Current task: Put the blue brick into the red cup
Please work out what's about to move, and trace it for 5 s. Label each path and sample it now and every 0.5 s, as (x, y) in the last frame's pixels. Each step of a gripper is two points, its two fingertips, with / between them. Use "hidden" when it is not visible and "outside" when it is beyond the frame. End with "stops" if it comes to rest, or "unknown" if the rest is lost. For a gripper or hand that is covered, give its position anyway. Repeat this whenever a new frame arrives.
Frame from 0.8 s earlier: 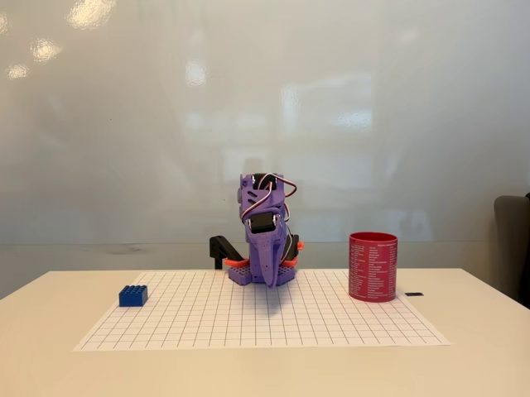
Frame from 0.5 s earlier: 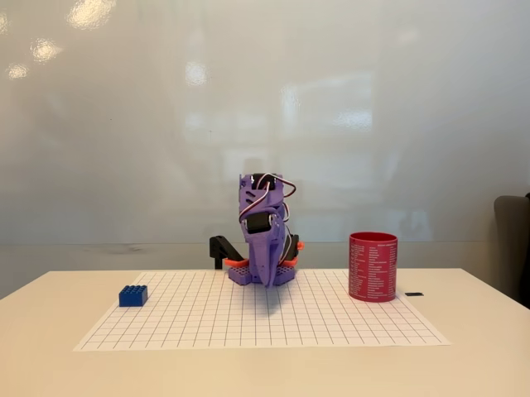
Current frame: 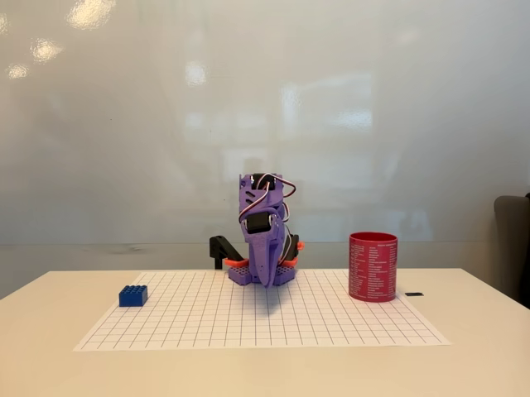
blue brick: (133, 296) (133, 296) (133, 296) (133, 296) (133, 296) (133, 296) (133, 296) (135, 296) (137, 270) (137, 215) (159, 159)
gripper: (269, 290)/(269, 290) (255, 281)/(255, 281) (220, 250)/(220, 250) (148, 267)/(148, 267) (140, 284)/(140, 284) (142, 284)/(123, 283) (158, 287)/(101, 291) (161, 305)/(127, 308) (150, 304)/(133, 305) (115, 244)/(99, 240) (168, 175)/(152, 161)

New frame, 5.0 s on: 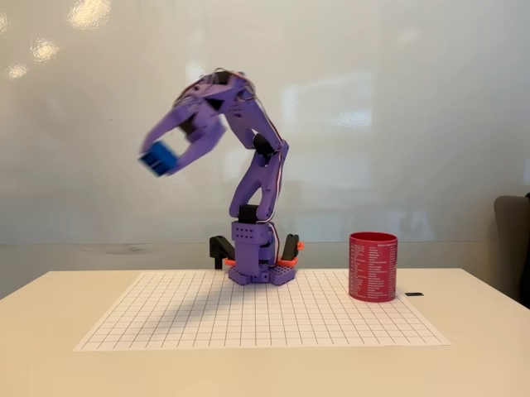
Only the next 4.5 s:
blue brick: (159, 159) (311, 168) (378, 197) (378, 218) hidden hidden hidden hidden hidden hidden
gripper: (168, 175)/(152, 161) (334, 165)/(334, 151) (380, 208)/(393, 201) (376, 227)/(391, 223) (374, 226)/(414, 215) (374, 228)/(409, 218) (377, 223)/(377, 223) (311, 191)/(311, 191) (236, 137)/(236, 137) (252, 250)/(252, 250)

